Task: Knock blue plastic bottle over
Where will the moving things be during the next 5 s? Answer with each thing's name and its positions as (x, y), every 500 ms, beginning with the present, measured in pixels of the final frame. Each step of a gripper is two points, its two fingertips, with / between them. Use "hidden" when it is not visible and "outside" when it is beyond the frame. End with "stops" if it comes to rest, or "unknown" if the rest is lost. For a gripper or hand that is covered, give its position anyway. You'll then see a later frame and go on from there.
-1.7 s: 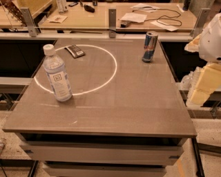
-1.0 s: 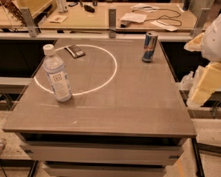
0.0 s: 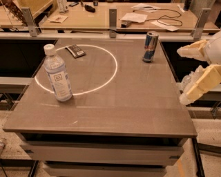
robot gripper with yellow fingers: (182, 101)/(178, 52) (176, 103)/(169, 56) (170, 105)/(161, 60) (164, 106)/(154, 63) (143, 101)/(139, 60) (120, 100)/(124, 62) (106, 101)/(114, 64) (98, 102)/(107, 66) (91, 104)/(97, 65) (74, 104)/(81, 66) (57, 105)/(65, 67)

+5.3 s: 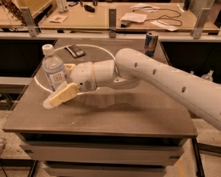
clear plastic bottle with blue label: (57, 75) (51, 76) (46, 80) (46, 72) (49, 59) (53, 52) (58, 54) (67, 56) (75, 59) (83, 62) (88, 67)
robot gripper with yellow fingers: (45, 105)/(54, 68) (37, 99)/(46, 67) (33, 89)/(39, 72) (33, 80)/(38, 64) (38, 70)/(41, 49) (45, 66)/(44, 39) (52, 68)/(49, 41) (69, 70)/(57, 46) (80, 72)/(64, 52) (90, 74)/(70, 57) (95, 78)/(75, 62)

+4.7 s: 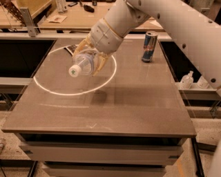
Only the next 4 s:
clear plastic bottle with blue label: (85, 63) (89, 68) (93, 74) (98, 80) (100, 84) (101, 86) (101, 86) (104, 86) (105, 86)
robot gripper with yellow fingers: (93, 76)/(73, 59) (97, 79)/(76, 64) (101, 84)/(80, 71) (106, 89)/(85, 79) (109, 93)/(88, 83) (110, 95)/(89, 86) (110, 95)/(87, 86) (119, 95)/(81, 80) (125, 94)/(77, 71)

